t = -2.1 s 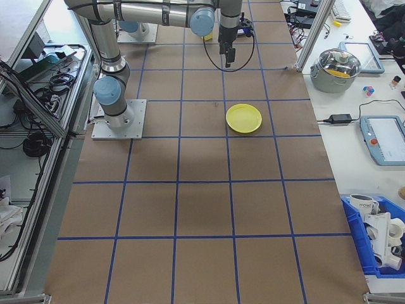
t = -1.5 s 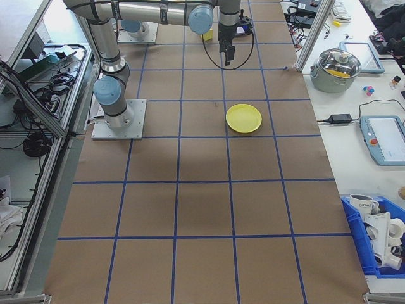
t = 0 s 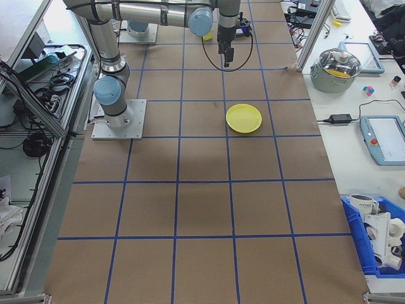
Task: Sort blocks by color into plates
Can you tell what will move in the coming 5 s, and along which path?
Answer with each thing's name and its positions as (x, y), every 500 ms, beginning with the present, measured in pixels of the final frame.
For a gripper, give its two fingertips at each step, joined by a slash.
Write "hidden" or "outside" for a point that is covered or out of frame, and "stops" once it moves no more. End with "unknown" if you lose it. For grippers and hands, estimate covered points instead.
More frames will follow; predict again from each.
robot's left gripper: (205, 11)/(204, 18) (203, 14)/(201, 20) (201, 17)/(200, 23) (200, 22)/(199, 25) (199, 25)/(199, 25) (205, 11)/(205, 11) (227, 2)/(227, 2) (239, 6)/(239, 7) (240, 8)/(240, 9) (236, 12)/(235, 15) (233, 13)/(232, 18)

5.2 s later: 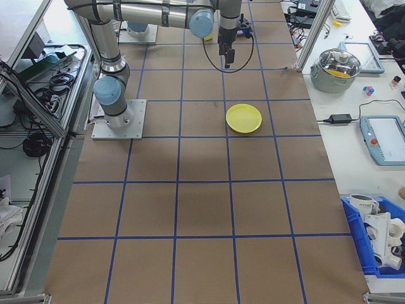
yellow block: (208, 34) (208, 34) (208, 34) (208, 34) (208, 34) (208, 34) (208, 34) (208, 34) (209, 33) (208, 42) (206, 54)
robot's left gripper: (233, 12)/(232, 18) (230, 7)/(232, 13) (210, 12)/(215, 20) (204, 16)/(210, 24) (206, 22)/(211, 29) (207, 24)/(212, 31) (205, 30)/(209, 36) (207, 35)/(207, 35) (209, 35)/(209, 35) (213, 40)/(213, 40) (209, 52)/(209, 52)

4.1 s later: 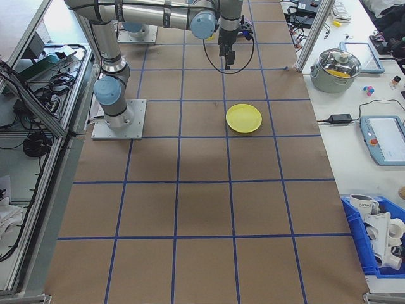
yellow block: (209, 32) (207, 44) (206, 56) (205, 67) (205, 72) stops
robot's left gripper: (210, 36)/(210, 36) (212, 43)/(212, 43) (208, 54)/(208, 54) (207, 67)/(206, 72) (206, 66)/(205, 75) (208, 62)/(207, 71) (221, 45)/(220, 52) (224, 26)/(223, 33) outside/(225, 7) outside outside
robot's right gripper: (222, 56)/(227, 69) (222, 56)/(227, 69) (224, 58)/(230, 70) (225, 62)/(231, 74) (225, 62)/(231, 74) (225, 62)/(231, 74) (224, 59)/(229, 72) (219, 52)/(219, 64) (210, 50)/(212, 62) (207, 56)/(209, 66) (207, 62)/(209, 72)

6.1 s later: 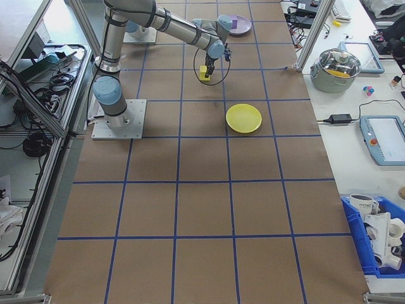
yellow block: (205, 73) (215, 66) (227, 66) (243, 88) (248, 102) (248, 115) (252, 117) stops
robot's right gripper: (206, 74)/(206, 74) (212, 69)/(212, 69) (231, 64)/(231, 64) (248, 87)/(248, 87) (248, 99)/(252, 107) (247, 102)/(252, 112) (247, 94)/(252, 105) (237, 66)/(240, 77) (224, 42)/(226, 54) (217, 36)/(223, 48) (213, 40)/(217, 52)

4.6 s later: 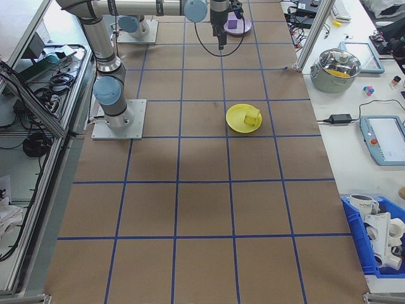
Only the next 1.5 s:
robot's right gripper: (216, 37)/(221, 49) (213, 40)/(217, 53) (215, 43)/(217, 55) (215, 46)/(217, 58)

